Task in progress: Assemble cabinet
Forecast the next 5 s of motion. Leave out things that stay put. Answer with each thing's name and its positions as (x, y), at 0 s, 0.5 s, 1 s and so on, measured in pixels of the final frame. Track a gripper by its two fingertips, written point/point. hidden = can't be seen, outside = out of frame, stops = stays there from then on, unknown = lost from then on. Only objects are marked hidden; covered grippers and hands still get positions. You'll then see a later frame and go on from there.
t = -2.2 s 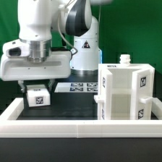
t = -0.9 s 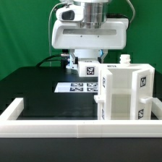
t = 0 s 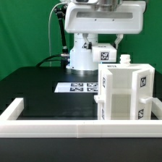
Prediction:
white cabinet top block: (104, 53) (114, 35) (116, 39) (118, 43) (122, 46) (124, 48) (126, 51) (128, 53) (128, 55) stops
gripper: (91, 49)/(111, 49) (102, 31)/(123, 31) (101, 33)/(123, 34) (105, 38)/(128, 39) (110, 41)/(133, 43) (110, 44)/(133, 45) (113, 44)/(137, 46) (112, 50)/(136, 51) (112, 49)/(137, 51) (108, 49)/(141, 52) (106, 45)/(140, 47)

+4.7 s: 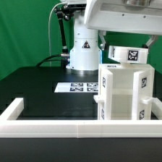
white cabinet top block: (128, 55) (128, 55) (128, 55) (128, 55) (128, 55) (127, 55) (123, 54) (121, 54) (123, 53) (125, 54) (126, 54)
white cabinet body with doors: (126, 94) (126, 94) (126, 94) (126, 94) (125, 94) (125, 94) (122, 94) (119, 94) (120, 93) (122, 93) (123, 93)
gripper: (107, 49)/(141, 52) (108, 43)/(143, 44) (108, 44)/(142, 45) (107, 51)/(140, 52) (111, 51)/(135, 52) (111, 51)/(135, 52) (114, 51)/(138, 53) (118, 51)/(138, 53) (123, 51)/(139, 53) (129, 51)/(139, 54) (131, 51)/(142, 55)

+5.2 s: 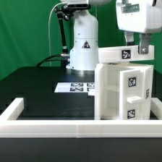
gripper: (131, 49)/(142, 53) (131, 36)/(144, 37) (126, 40)/(150, 40) (123, 39)/(158, 37) (121, 40)/(156, 37) (127, 39)/(151, 39) (128, 39)/(135, 38) (134, 41)/(125, 37) (124, 50)/(119, 46) (118, 52)/(115, 47) (115, 51)/(113, 48)

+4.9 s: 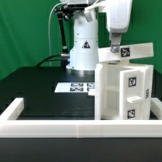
white cabinet top block: (126, 52) (126, 52) (125, 53) (125, 53) (125, 53) (125, 53) (125, 53) (126, 53) (127, 53) (129, 54) (131, 54)
white cabinet body with doors: (123, 93) (124, 92) (125, 92) (125, 92) (125, 92) (125, 92) (125, 92) (125, 92) (125, 91) (126, 91) (127, 91)
gripper: (115, 51)/(113, 48) (115, 47)/(115, 46) (113, 47)/(113, 47) (116, 45)/(118, 43) (128, 49)/(134, 46) (129, 50)/(135, 46) (127, 55)/(134, 51) (127, 55)/(133, 52) (124, 55)/(135, 52) (120, 55)/(140, 53) (119, 55)/(143, 54)

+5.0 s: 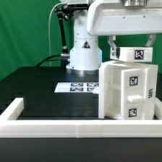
white cabinet top block: (131, 54) (131, 55) (134, 55) (137, 55) (143, 55) (147, 55) stops
white cabinet body with doors: (127, 91) (130, 91) (132, 92) (134, 92) (138, 92) (141, 92) stops
gripper: (119, 55)/(143, 54) (119, 55)/(144, 54) (122, 56)/(144, 55) (127, 55)/(142, 55) (135, 55)/(143, 56) (142, 54)/(145, 56) (148, 39)/(157, 39) (149, 40)/(161, 40) (148, 39)/outside (143, 41)/outside (143, 41)/outside

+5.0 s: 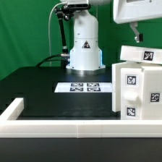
white cabinet top block: (147, 55) (147, 55) (147, 55) (147, 55) (147, 55) (147, 55) (146, 55) (145, 56) stops
white cabinet body with doors: (141, 92) (141, 92) (141, 92) (141, 92) (141, 92) (141, 92) (140, 92) (139, 93) (138, 93) (137, 93) (135, 93)
gripper: (143, 41)/outside (145, 41)/outside (149, 45)/outside (150, 47)/(156, 41) (145, 52)/(142, 45) (142, 56)/(141, 48) (141, 55)/(140, 50) (137, 55)/(143, 50) (133, 55)/(149, 51) (130, 55)/(152, 53) (129, 55)/(154, 54)

